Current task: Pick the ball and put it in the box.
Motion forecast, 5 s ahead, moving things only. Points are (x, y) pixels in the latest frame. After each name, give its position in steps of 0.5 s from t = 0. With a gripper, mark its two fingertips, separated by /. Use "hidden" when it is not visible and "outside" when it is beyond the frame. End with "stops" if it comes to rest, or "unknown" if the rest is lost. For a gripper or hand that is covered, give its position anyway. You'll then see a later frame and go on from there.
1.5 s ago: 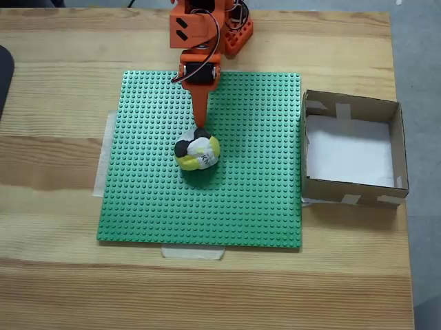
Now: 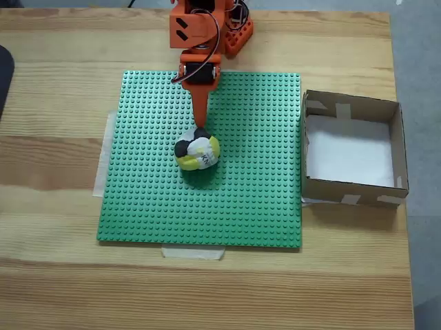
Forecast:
orange robot gripper: (200, 127)/(201, 126) (200, 127)/(201, 126) (200, 127)/(200, 126) (199, 125)/(200, 124) (198, 116)/(198, 115) (194, 111)/(195, 109) (192, 117)/(193, 113) (191, 134)/(193, 121) (194, 163)/(196, 130) (192, 173)/(195, 133) (194, 170)/(196, 134)

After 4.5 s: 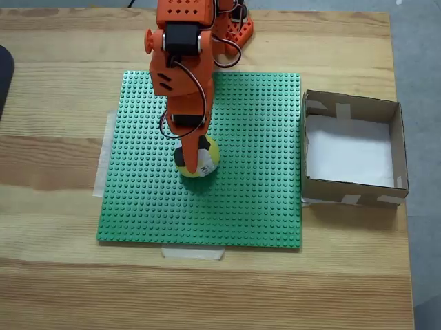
yellow, black and white ball: (197, 155) (197, 156) (196, 156) (196, 155) (196, 152) (197, 144) (195, 142) (219, 141) (261, 135) (306, 120) (327, 114)
orange robot gripper: (192, 173)/(195, 133) (194, 170)/(196, 134) (195, 168)/(197, 134) (196, 163)/(198, 135) (195, 154)/(197, 134) (195, 145)/(197, 130) (194, 143)/(196, 130) (219, 140)/(219, 128) (262, 134)/(259, 122) (307, 120)/(300, 109) (329, 113)/(320, 104)

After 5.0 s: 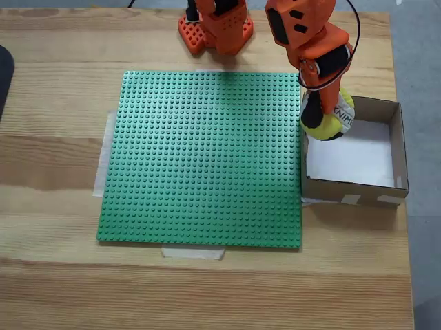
yellow, black and white ball: (327, 114) (348, 98) (350, 99) (356, 108) (363, 119) (362, 134) (362, 149) stops
orange robot gripper: (329, 113)/(320, 104) (350, 96)/(340, 88) (353, 97)/(343, 89) (359, 106)/(349, 97) (367, 115)/(356, 106) (370, 124)/(354, 111) (374, 133)/(352, 117) (341, 133)/(324, 115) (298, 132)/(288, 112) (265, 125)/(259, 107) (234, 118)/(232, 101)

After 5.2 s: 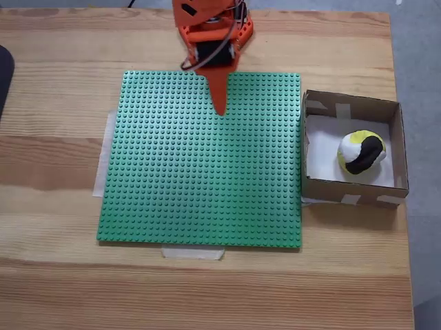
orange robot gripper: (221, 115)/(221, 98) (209, 110)/(210, 96) (202, 109)/(204, 96) (199, 109)/(202, 97) (198, 113)/(200, 100) (197, 115)/(200, 103) (196, 117)/(199, 104) (197, 118)/(199, 106) (199, 120)/(201, 108) (200, 123)/(202, 111) (200, 126)/(202, 113)

